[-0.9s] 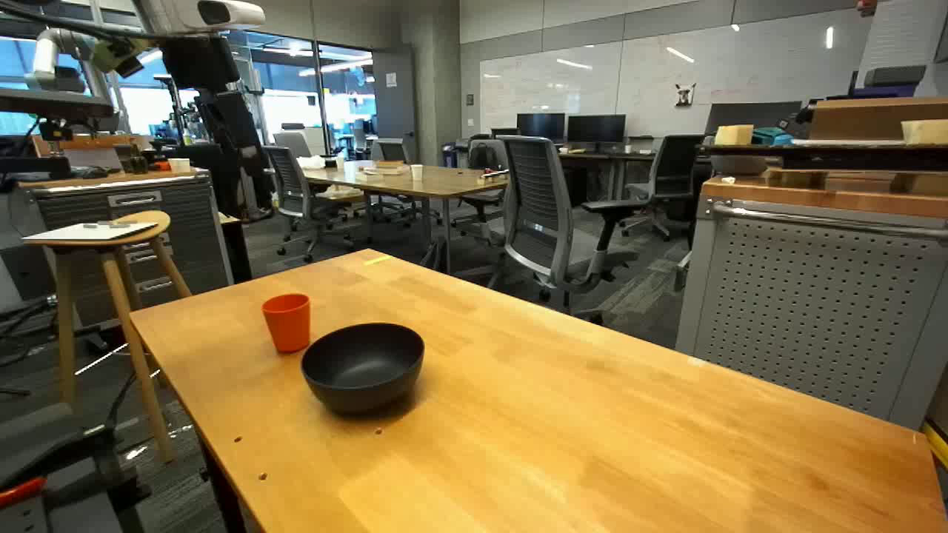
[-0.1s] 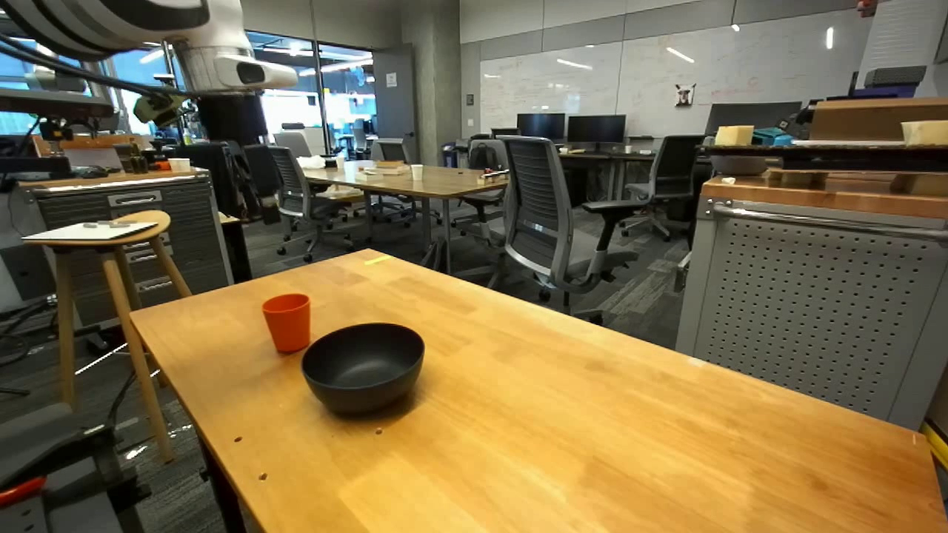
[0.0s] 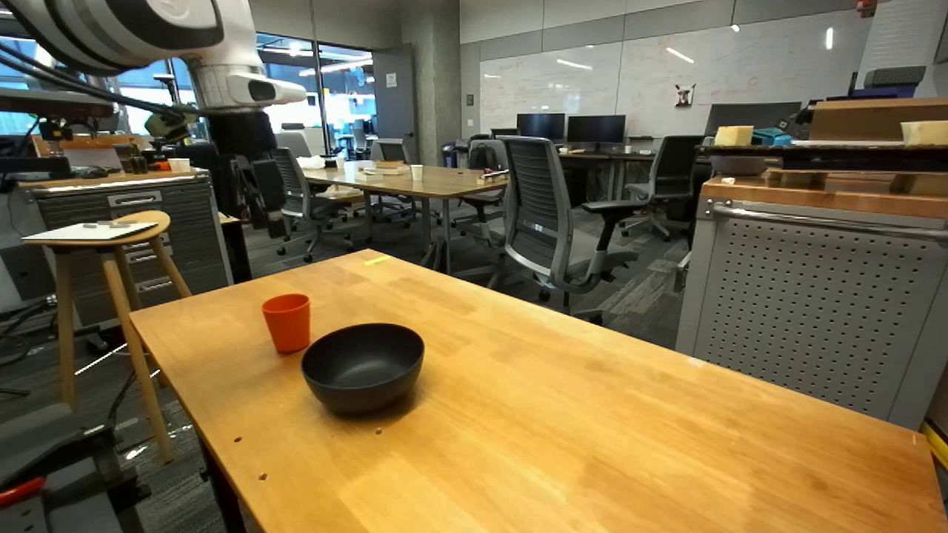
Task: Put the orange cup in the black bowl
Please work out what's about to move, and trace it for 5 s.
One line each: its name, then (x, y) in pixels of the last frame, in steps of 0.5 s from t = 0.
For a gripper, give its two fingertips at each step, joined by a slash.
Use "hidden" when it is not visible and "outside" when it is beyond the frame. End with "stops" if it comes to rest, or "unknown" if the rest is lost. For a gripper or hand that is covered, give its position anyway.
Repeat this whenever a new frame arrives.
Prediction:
orange cup: (287, 323) (287, 323) (287, 323) (287, 323) (287, 323) (287, 323) (294, 324) (300, 323) (317, 317) (344, 310) (369, 309)
gripper: (280, 236)/(263, 229) (322, 297)/(305, 283) (329, 311)/(316, 292) (322, 289)/(309, 273) (323, 318)/(316, 299) (291, 327)/(291, 306) (289, 347)/(289, 335) (302, 337)/(301, 332) (317, 306)/(317, 305) (346, 279)/(346, 278) (365, 304)/(366, 302)

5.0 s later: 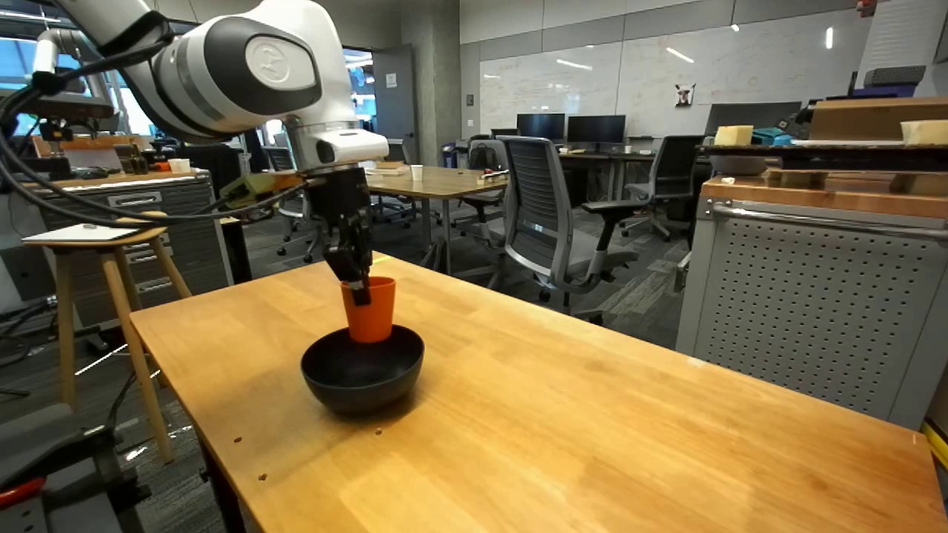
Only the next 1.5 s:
orange cup: (369, 309) (371, 342) (364, 357) (363, 357)
gripper: (365, 304)/(366, 302) (365, 342)/(366, 340) (356, 353)/(364, 340) (303, 262)/(309, 251)

